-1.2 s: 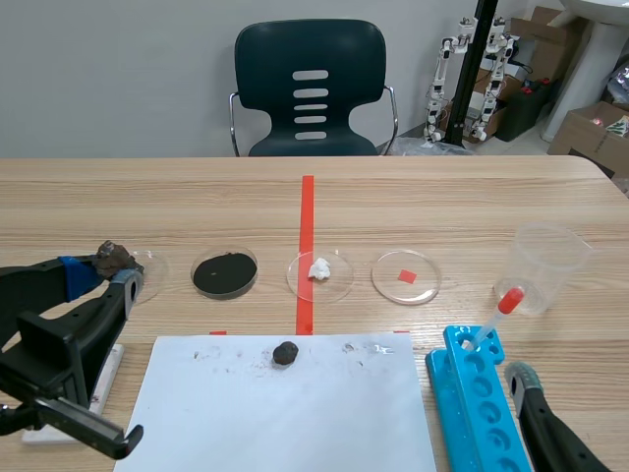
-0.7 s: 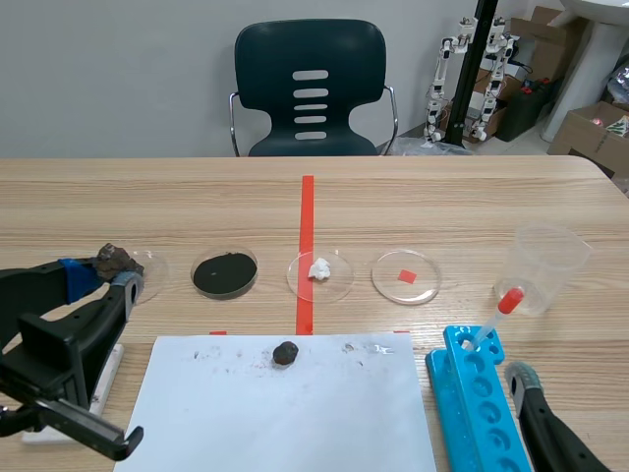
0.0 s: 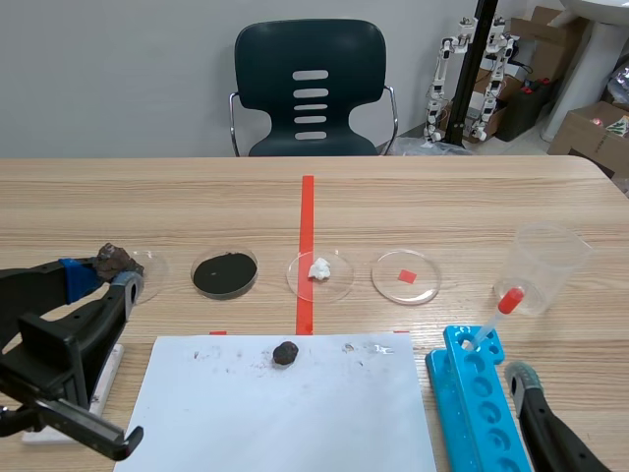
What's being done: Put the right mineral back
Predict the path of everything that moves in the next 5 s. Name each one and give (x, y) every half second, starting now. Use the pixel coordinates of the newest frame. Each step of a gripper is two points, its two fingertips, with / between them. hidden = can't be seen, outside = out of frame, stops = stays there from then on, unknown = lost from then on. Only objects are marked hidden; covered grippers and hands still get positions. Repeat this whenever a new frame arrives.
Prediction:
dark reddish-brown mineral: (114, 263) (166, 257) (259, 275) (323, 300) (351, 316) (366, 326) (373, 333) (376, 340) (370, 348) stops
robot's left gripper: (102, 269)/(119, 276) (161, 247)/(177, 254) (276, 285)/(288, 293) (314, 306)/(324, 314) (329, 314)/(338, 323) (360, 319)/(369, 327) (363, 330)/(371, 338) (366, 338)/(375, 346) (359, 332)/(383, 353) (349, 321)/(398, 365) (334, 303)/(390, 356)

